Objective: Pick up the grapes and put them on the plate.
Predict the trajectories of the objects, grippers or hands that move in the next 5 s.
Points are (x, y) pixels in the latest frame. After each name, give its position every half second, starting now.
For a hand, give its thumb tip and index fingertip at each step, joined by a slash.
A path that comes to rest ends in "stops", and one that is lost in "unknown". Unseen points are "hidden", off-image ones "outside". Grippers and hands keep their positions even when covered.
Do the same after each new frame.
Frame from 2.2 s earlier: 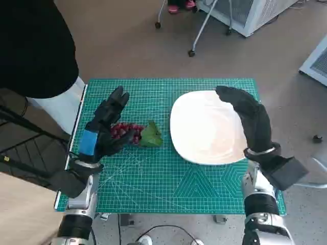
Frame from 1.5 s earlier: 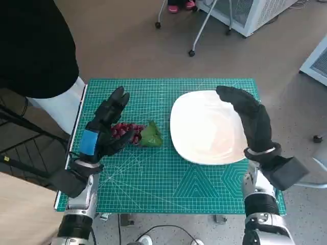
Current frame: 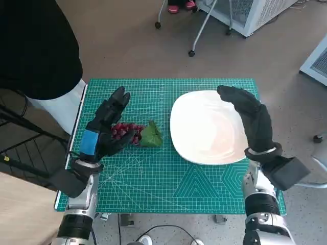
red grape bunch with green leaf: (134, 134) (134, 134) (134, 134) (134, 134) (134, 134) (134, 134) (134, 134) (135, 130) (137, 127) stops
left black-gloved robot hand: (134, 131)/(128, 94) (134, 131)/(128, 94) (136, 131)/(127, 90) (132, 138)/(127, 97) (132, 143)/(132, 106) (133, 145)/(137, 111) (133, 145)/(139, 112) (134, 141)/(138, 110) (137, 138)/(140, 107) (137, 137)/(141, 109) (138, 134)/(143, 111)

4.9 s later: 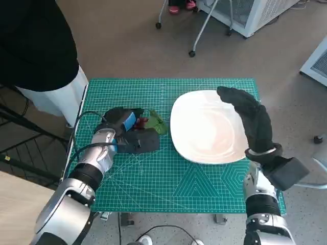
red grape bunch with green leaf: (138, 125) (137, 126) (137, 126) (138, 126) (137, 126) (138, 120) (143, 117) (155, 113) (167, 110) (180, 106) (197, 109)
left black-gloved robot hand: (138, 134)/(143, 111) (137, 134)/(143, 114) (137, 133)/(143, 114) (138, 133)/(143, 114) (136, 132)/(141, 113) (136, 128)/(141, 105) (138, 125)/(145, 101) (150, 122)/(157, 96) (162, 118)/(170, 92) (174, 115)/(183, 87) (193, 118)/(204, 90)
right black-gloved robot hand: (262, 106)/(218, 90) (262, 106)/(218, 90) (262, 106)/(218, 90) (263, 107)/(219, 90) (267, 106)/(221, 89) (270, 106)/(224, 88) (270, 106)/(223, 88) (273, 106)/(226, 88) (277, 107)/(229, 87) (281, 107)/(232, 87) (290, 111)/(241, 87)

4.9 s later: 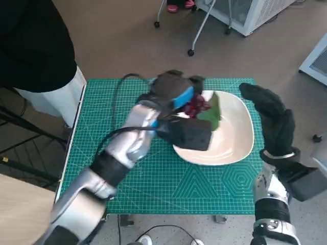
red grape bunch with green leaf: (195, 108) (208, 115) (207, 121) (207, 126) (205, 132) (202, 136) stops
left black-gloved robot hand: (190, 116)/(200, 89) (204, 124)/(218, 96) (205, 130)/(219, 103) (206, 133)/(220, 104) (206, 139)/(221, 109) (206, 139)/(221, 109) (191, 130)/(201, 96) (168, 116)/(169, 78) (148, 120)/(146, 78) (137, 125)/(132, 82) (134, 128)/(128, 87)
right black-gloved robot hand: (289, 110)/(240, 87) (295, 115)/(245, 89) (299, 117)/(248, 89) (297, 117)/(247, 89) (296, 118)/(246, 90) (293, 118)/(244, 90) (288, 117)/(240, 90) (281, 115)/(235, 90) (272, 112)/(228, 89) (268, 110)/(223, 89) (266, 109)/(221, 90)

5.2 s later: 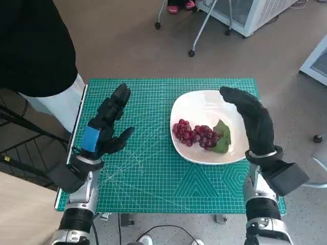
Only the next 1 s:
left black-gloved robot hand: (133, 128)/(128, 89) (131, 131)/(127, 91) (127, 131)/(123, 91)

